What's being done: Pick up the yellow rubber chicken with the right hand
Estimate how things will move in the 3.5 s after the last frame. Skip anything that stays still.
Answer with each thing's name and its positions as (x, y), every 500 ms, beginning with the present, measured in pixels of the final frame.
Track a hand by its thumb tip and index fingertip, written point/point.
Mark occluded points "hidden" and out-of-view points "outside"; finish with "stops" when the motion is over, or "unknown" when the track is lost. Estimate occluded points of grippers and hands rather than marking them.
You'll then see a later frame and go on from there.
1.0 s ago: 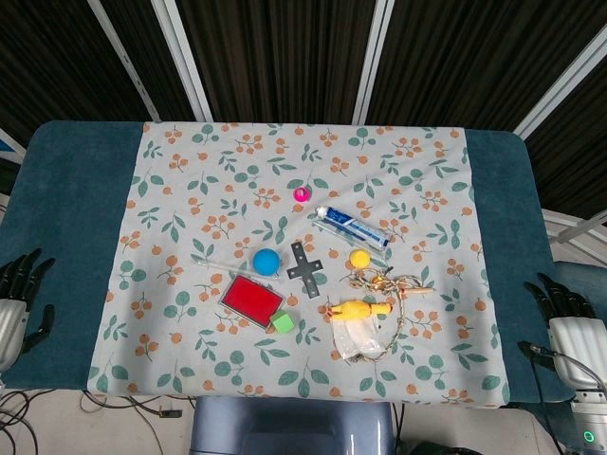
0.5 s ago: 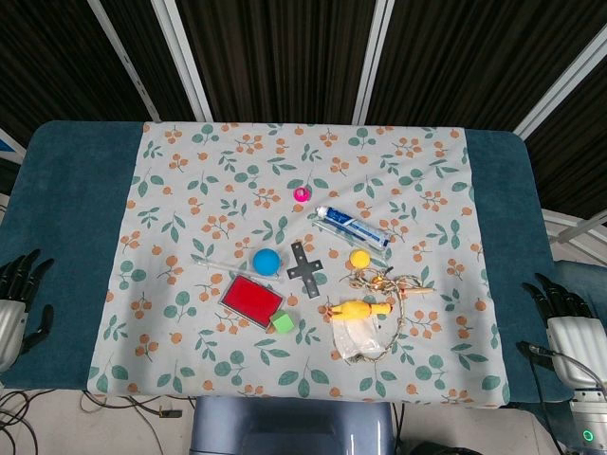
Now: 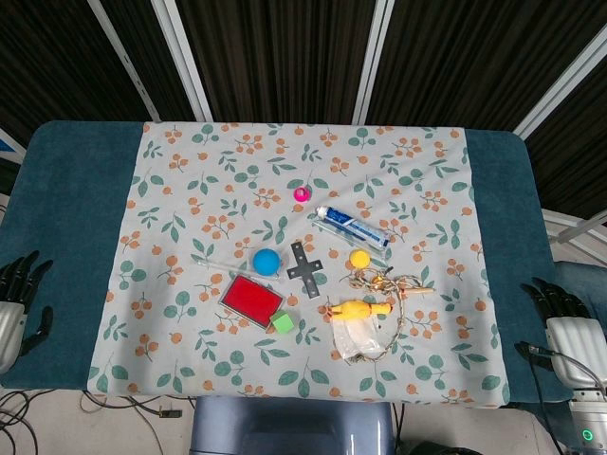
yellow rubber chicken: (358, 309) (358, 309) (358, 309) (358, 309) (355, 311) (354, 309) (359, 298) (383, 274)
right robot hand: (516, 344)/(521, 284) (469, 346)/(463, 293) (400, 335)/(388, 297) (361, 330)/(352, 299) (348, 325)/(347, 300) (353, 310)/(348, 300) (359, 295)/(354, 287) (394, 271)/(385, 263)

